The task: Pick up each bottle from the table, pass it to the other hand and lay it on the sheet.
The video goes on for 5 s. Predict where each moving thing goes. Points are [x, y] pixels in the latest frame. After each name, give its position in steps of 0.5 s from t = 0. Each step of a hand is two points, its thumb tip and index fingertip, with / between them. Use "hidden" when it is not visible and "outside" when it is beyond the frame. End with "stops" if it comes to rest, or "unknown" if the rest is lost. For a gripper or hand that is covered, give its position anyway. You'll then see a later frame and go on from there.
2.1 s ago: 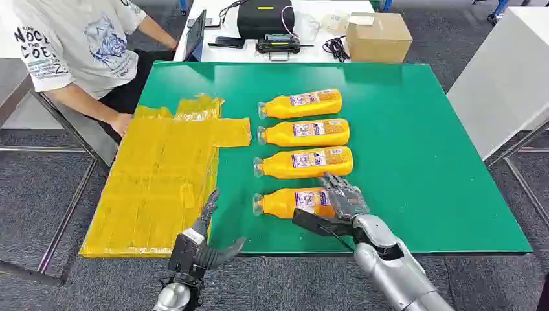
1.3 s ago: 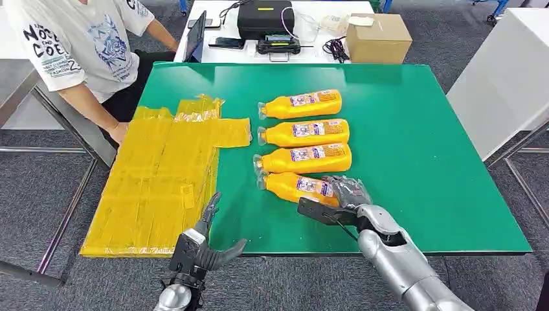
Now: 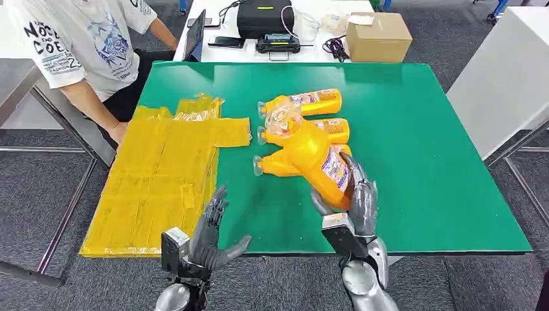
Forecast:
orange detergent bottle: [315, 159] [264, 192] [241, 201] [223, 223] [224, 225] [225, 226] [226, 227] [211, 213] [200, 203] [182, 183] [161, 174]
orange detergent bottle: [305, 162] [305, 162] [305, 162] [305, 162] [305, 162] [305, 162] [305, 162] [305, 162] [314, 170] [327, 197] [332, 211]
left robot hand: [250, 236]/[226, 186] [258, 241]/[235, 187] [257, 238]/[230, 188] [250, 236]/[229, 184] [250, 238]/[227, 185] [251, 238]/[232, 193] [252, 238]/[237, 200] [238, 217]/[217, 187] [225, 207]/[201, 177] [204, 193]/[190, 159] [180, 189]/[175, 152]
right robot hand: [312, 192]/[341, 153] [272, 221]/[290, 182] [253, 229]/[267, 189] [239, 252]/[242, 207] [239, 254]/[239, 210] [239, 255]/[244, 202] [239, 255]/[249, 194] [241, 244]/[254, 180] [247, 234]/[261, 170] [253, 231]/[261, 161] [251, 230]/[257, 156]
human hand on the left: [131, 126]/[125, 146] [131, 126]/[125, 146] [131, 126]/[125, 146] [131, 126]/[125, 146] [131, 126]/[125, 146] [131, 126]/[125, 146] [131, 126]/[125, 146] [166, 95]/[166, 111] [243, 129]/[247, 144] [277, 190]/[277, 206] [281, 175]/[274, 196]

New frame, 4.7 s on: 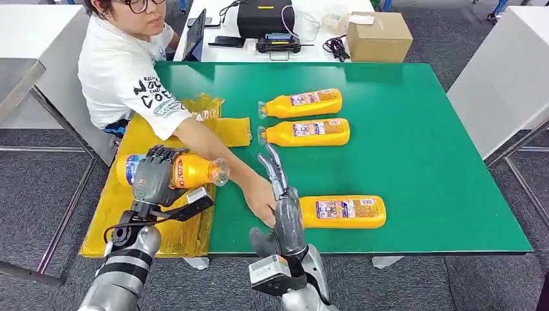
orange detergent bottle: [170, 171] [155, 176] [158, 182] [159, 182] [159, 182] [159, 182] [159, 182] [159, 172] [162, 126] [163, 99] [163, 99]
left robot hand: [190, 186]/[184, 149] [173, 191]/[169, 154] [176, 196]/[174, 163] [181, 196]/[177, 158] [180, 194]/[170, 152] [157, 179]/[121, 144] [133, 165]/[73, 136] [121, 156]/[42, 131] [149, 174]/[82, 144] [170, 185]/[112, 150] [175, 187]/[121, 149]
right robot hand: [254, 229]/[260, 155] [250, 231]/[255, 156] [244, 232]/[246, 162] [245, 231]/[243, 165] [245, 230]/[242, 168] [242, 229]/[248, 169] [239, 228]/[254, 170] [243, 227]/[265, 171] [276, 224]/[296, 175] [303, 222]/[320, 181] [312, 223]/[326, 184]
human hand on the left: [280, 204]/[279, 221] [281, 155]/[271, 179] [118, 3]/[112, 1] [113, 4]/[107, 2] [111, 16]/[104, 15] [115, 69]/[106, 75] [119, 121]/[108, 136] [123, 154]/[111, 174] [123, 105]/[117, 124] [127, 85]/[127, 99] [132, 100]/[135, 110]

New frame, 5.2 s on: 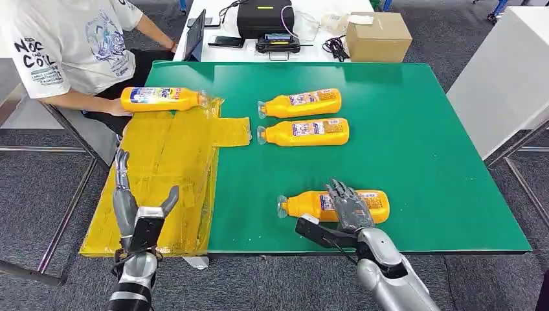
orange detergent bottle: [335, 206] [336, 207] [336, 207] [336, 208] [337, 209] [338, 210] [340, 206] [342, 201] [345, 200] [316, 175] [358, 144]
left robot hand: [176, 187]/[123, 150] [182, 191]/[133, 155] [185, 194]/[138, 157] [188, 197]/[143, 160] [192, 199]/[149, 162] [196, 201]/[154, 162] [199, 202]/[158, 163] [203, 203]/[161, 164] [205, 203]/[166, 165] [208, 204]/[168, 164] [232, 210]/[205, 164]
right robot hand: [312, 223]/[327, 185] [315, 222]/[329, 180] [322, 224]/[335, 182] [329, 226]/[340, 185] [339, 228]/[348, 188] [345, 229]/[354, 189] [347, 227]/[357, 189] [351, 224]/[362, 189] [354, 222]/[367, 192] [331, 213]/[344, 170] [350, 183]/[390, 147]
human hand on the left: [132, 105]/[135, 114] [133, 106]/[136, 115] [133, 106]/[136, 116] [134, 107]/[136, 117] [132, 119]/[128, 132] [131, 126]/[124, 141] outside outside [140, 114]/[140, 125] [131, 133]/[129, 148] [131, 134]/[129, 149]
human hand on the right: [180, 46]/[185, 52] [186, 15]/[187, 6] [192, 15]/[197, 8] [198, 15]/[207, 10] [198, 15]/[208, 10] [198, 15]/[208, 9] [199, 17]/[211, 12] [200, 18]/[211, 15] [200, 17]/[211, 15] [198, 16]/[208, 11] [196, 15]/[204, 8]

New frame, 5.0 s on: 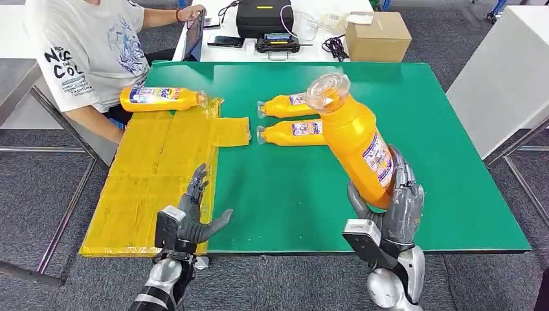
orange detergent bottle: [358, 144] [333, 161] [288, 180] [239, 198] [235, 202] [231, 207] [220, 204] [206, 196] [189, 178] [176, 173] [147, 173]
orange detergent bottle: [305, 132] [305, 132] [305, 132] [306, 136] [312, 155] [318, 174] [320, 191] [321, 204] stops
left robot hand: [232, 210]/[205, 164] [231, 217]/[220, 161] [235, 218]/[223, 163] [243, 219]/[222, 172] [242, 221]/[226, 174] [241, 222]/[231, 177] [231, 216]/[219, 172] [218, 205]/[203, 163] [205, 192]/[190, 149] [190, 192]/[193, 149] [173, 187]/[169, 153]
right robot hand: [350, 183]/[390, 147] [329, 198]/[361, 162] [292, 217]/[315, 179] [254, 236]/[266, 192] [250, 241]/[260, 196] [246, 246]/[253, 200] [244, 238]/[262, 186] [249, 228]/[273, 168] [268, 222]/[277, 158] [266, 218]/[271, 152] [257, 223]/[256, 156]
human hand on the left: [131, 134]/[129, 149] [131, 134]/[129, 149] [131, 134]/[129, 148] [144, 136]/[141, 151] [207, 152]/[204, 167] [270, 167]/[266, 182] [279, 176]/[277, 193] [252, 151]/[255, 168] [157, 35]/[169, 40] [163, 47]/[164, 57] [142, 47]/[145, 58]
human hand on the right: [196, 15]/[204, 8] [201, 17]/[212, 14] [200, 17]/[211, 13] [200, 17]/[210, 14] [200, 17]/[211, 12] [201, 16]/[212, 10] [201, 16]/[212, 9] [201, 15]/[211, 8] [200, 15]/[210, 10] [202, 16]/[213, 12] [203, 16]/[215, 14]

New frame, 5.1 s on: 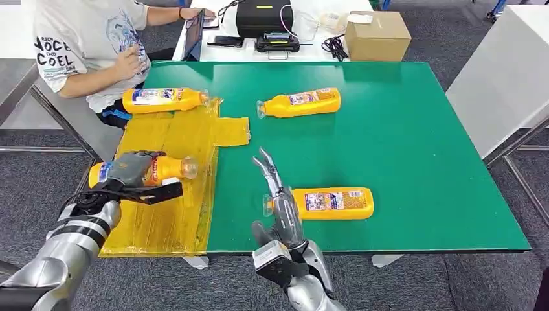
orange detergent bottle: [142, 173] [137, 178] [140, 181] [144, 184] stops
left robot hand: [170, 186]/[164, 154] [167, 192]/[162, 162] [170, 194]/[167, 161] [176, 195]/[175, 158] [170, 166]/[155, 124] [150, 154]/[127, 114] [125, 166]/[105, 133] [130, 181]/[111, 153] [154, 182]/[120, 155] [177, 184]/[138, 152] [191, 186]/[152, 152]
right robot hand: [255, 223]/[253, 157] [252, 224]/[249, 164] [249, 222]/[247, 166] [247, 219]/[245, 167] [243, 219]/[242, 169] [250, 213]/[259, 164] [267, 203]/[290, 151] [302, 199]/[310, 154] [323, 207]/[328, 157] [335, 209]/[333, 161] [332, 215]/[326, 168]
human hand on the left: [137, 47]/[142, 58] [136, 105]/[133, 118] [136, 117]/[131, 130] stops
human hand on the right: [203, 16]/[215, 15] [203, 16]/[214, 13] [197, 21]/[205, 14] [191, 28]/[194, 16] [185, 27]/[186, 12] [184, 27]/[185, 11] [185, 31]/[187, 15] [184, 20]/[185, 6] [202, 18]/[213, 16] stops

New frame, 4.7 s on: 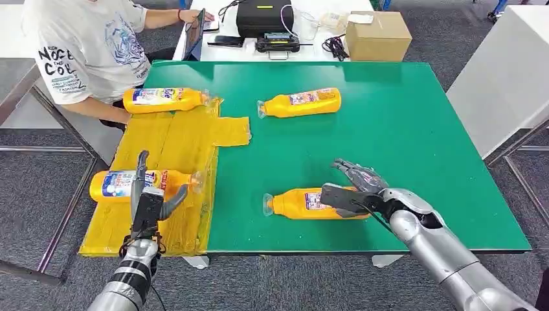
orange detergent bottle: [144, 185] [144, 185] [144, 185] [144, 185] [144, 185] [144, 185] [145, 183] [147, 169] [152, 139] [154, 126] [154, 126]
orange detergent bottle: [320, 203] [317, 201] [315, 200] [308, 194] [303, 171] [319, 151] [295, 168] [263, 185] [232, 196] [214, 204] [210, 205]
orange detergent bottle: [301, 103] [301, 103] [301, 103] [301, 103] [301, 103] [301, 103] [301, 103] [301, 103] [301, 103] [305, 129] [306, 173]
left robot hand: [186, 186]/[146, 151] [194, 186]/[156, 152] [200, 186]/[163, 152] [201, 188]/[165, 153] [205, 192]/[171, 154] [216, 194]/[192, 150] [233, 205]/[218, 154] [243, 215]/[234, 159] [243, 219]/[237, 165] [239, 221]/[235, 173] [235, 220]/[232, 182]
right robot hand: [337, 211]/[332, 164] [329, 217]/[322, 171] [325, 220]/[316, 175] [319, 214]/[315, 175] [309, 197]/[321, 161] [314, 181]/[342, 145] [296, 199]/[318, 163] [272, 217]/[285, 177] [247, 230]/[252, 184] [233, 238]/[233, 190] [229, 240]/[227, 190]
human hand on the left: [136, 117]/[131, 130] [136, 117]/[131, 130] [136, 117]/[131, 130] [135, 117]/[131, 130] [134, 117]/[130, 130] [136, 117]/[131, 130] [124, 151]/[113, 165] [132, 154]/[120, 168] [175, 99]/[170, 111] [246, 111]/[241, 128] [277, 166]/[269, 182]

